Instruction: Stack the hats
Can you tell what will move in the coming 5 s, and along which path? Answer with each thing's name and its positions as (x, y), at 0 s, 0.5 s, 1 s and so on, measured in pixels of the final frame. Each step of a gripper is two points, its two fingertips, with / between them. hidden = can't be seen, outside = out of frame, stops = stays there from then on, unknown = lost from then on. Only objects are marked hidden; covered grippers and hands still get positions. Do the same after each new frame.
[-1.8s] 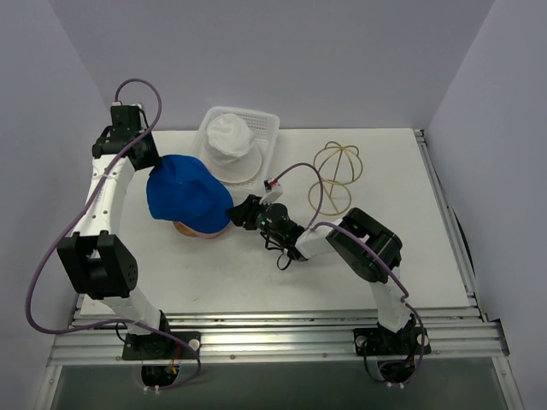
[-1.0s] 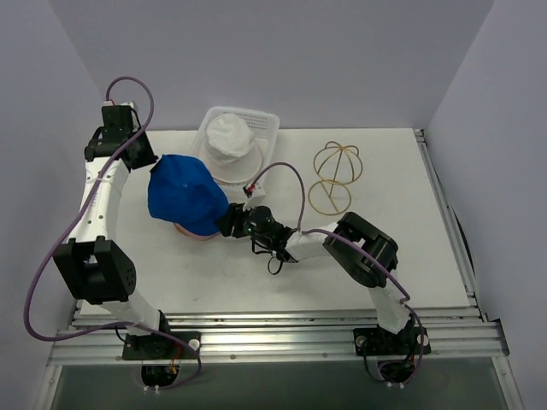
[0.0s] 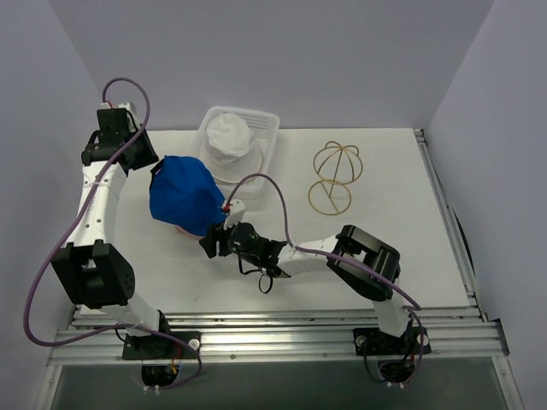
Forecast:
robot's left gripper: (150, 161)/(157, 158) (143, 178)/(149, 173) (144, 173)/(152, 164) (147, 166)/(156, 158) (155, 170)/(161, 165) (154, 179)/(160, 174) (147, 189)/(153, 183) (133, 191)/(139, 182) (168, 196)/(169, 194) (173, 200)/(174, 200) (182, 207)/(183, 207)
robot's right gripper: (202, 239)/(215, 233) (217, 222)/(231, 218) (221, 221)/(235, 215) (206, 214)/(221, 207) (203, 223)/(218, 216) (209, 219)/(224, 213) (229, 213)/(243, 208) (236, 215)/(250, 209) (244, 209)/(258, 203) (253, 211)/(268, 204) (255, 211)/(270, 205)

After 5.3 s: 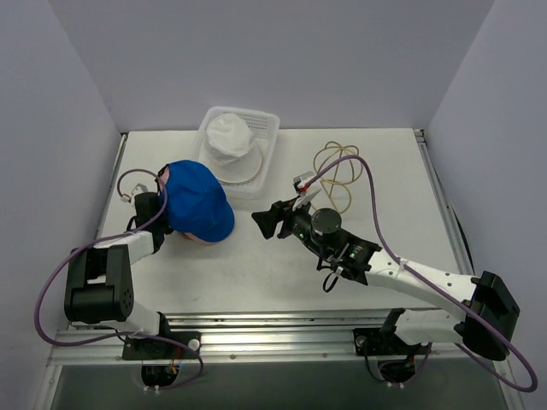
blue cap: (197, 201) (192, 201) (193, 201) (193, 201) (205, 205) (217, 208) stops
pink cap: (197, 203) (192, 202) (193, 202) (193, 202) (205, 206) (215, 209) stops
wooden hat stand: (200, 219) (196, 218) (196, 218) (196, 218) (206, 222) (216, 225) stops
robot's left gripper: (182, 215)/(182, 215) (160, 216)/(161, 215) (169, 206)/(169, 206) (175, 208)/(175, 208) (185, 215)/(185, 215) (187, 223)/(187, 223) (155, 200)/(158, 197) (174, 181)/(181, 176) (177, 183)/(184, 179) stops
robot's right gripper: (254, 214)/(269, 206) (259, 215)/(275, 208) (261, 216)/(276, 208) (262, 215)/(278, 207) (263, 215)/(278, 208) (262, 217)/(278, 210) (254, 221)/(270, 214) (245, 218)/(261, 211) (244, 219)/(260, 212) (244, 220)/(260, 213) (237, 222)/(252, 215)

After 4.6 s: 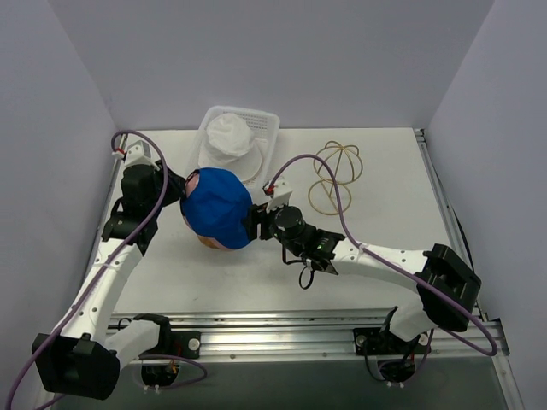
robot's left gripper: (175, 183)/(183, 179) (176, 186)/(183, 182) (177, 185)/(180, 184) (175, 186)/(183, 182) (177, 186)/(183, 184) (178, 184)/(178, 184) (177, 188)/(177, 188) stops
robot's right gripper: (243, 220)/(259, 213) (233, 225)/(249, 218) (227, 228)/(242, 220) (226, 227)/(241, 219) (226, 228)/(241, 220) (224, 229)/(240, 221) (224, 229)/(239, 221) (224, 229)/(239, 220) (226, 231)/(241, 223) (234, 231)/(249, 223) (241, 242)/(255, 234)

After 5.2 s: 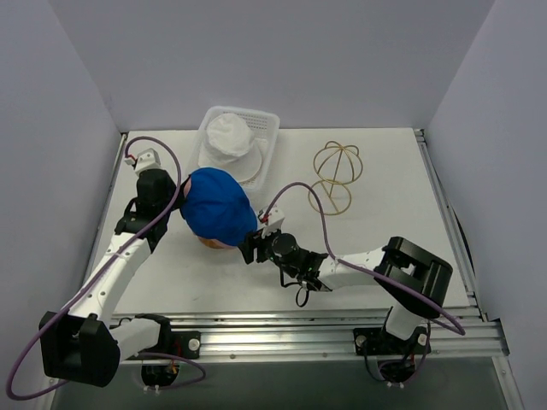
robot's left gripper: (177, 191)/(178, 191) (176, 193)/(177, 193) (175, 192)/(176, 192) (174, 192)/(176, 192) (167, 193)/(174, 189) (158, 203)/(166, 199) (190, 238)/(194, 236) (198, 240)/(203, 238) (194, 244)/(194, 244) (200, 245)/(201, 244) (188, 251)/(188, 251)
robot's right gripper: (240, 243)/(254, 235) (237, 244)/(251, 236) (232, 248)/(245, 240) (234, 251)/(247, 242) (247, 238)/(261, 231) (260, 206)/(273, 204) (251, 199)/(263, 196) (245, 208)/(257, 205) (240, 220)/(251, 216) (241, 223)/(253, 219) (246, 192)/(258, 189)

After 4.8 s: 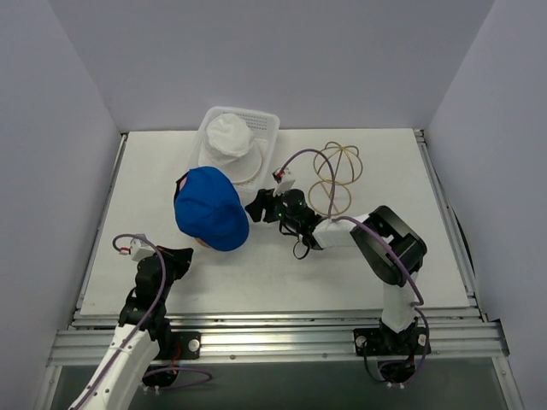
robot's left gripper: (190, 249)/(190, 249) (190, 250)/(190, 250) (188, 242)/(188, 242) (191, 243)/(191, 243) (191, 241)/(191, 241) (192, 240)/(192, 240) (167, 227)/(171, 223) (152, 201)/(164, 191) (157, 185)/(167, 178) (166, 186)/(175, 180) (173, 190)/(179, 187)
robot's right gripper: (247, 207)/(259, 204) (240, 189)/(251, 186) (251, 204)/(257, 202) (249, 206)/(252, 205) (243, 213)/(246, 212) stops

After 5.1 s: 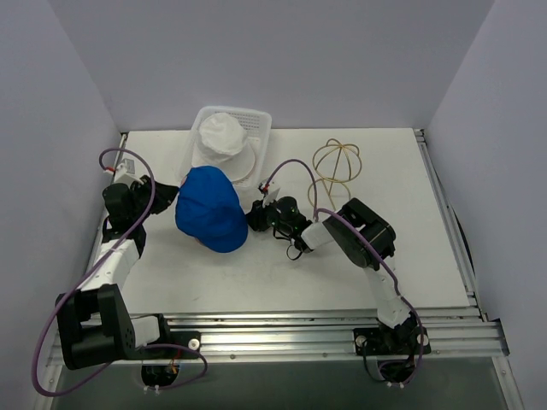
robot's left gripper: (174, 190)/(178, 187) (176, 193)/(176, 193) (158, 196)/(166, 189) (165, 196)/(172, 190) (173, 200)/(175, 199) (168, 201)/(168, 201) (164, 221)/(168, 217) (177, 233)/(180, 231) (181, 239)/(185, 234) (179, 229)/(182, 225) (181, 228)/(184, 224)

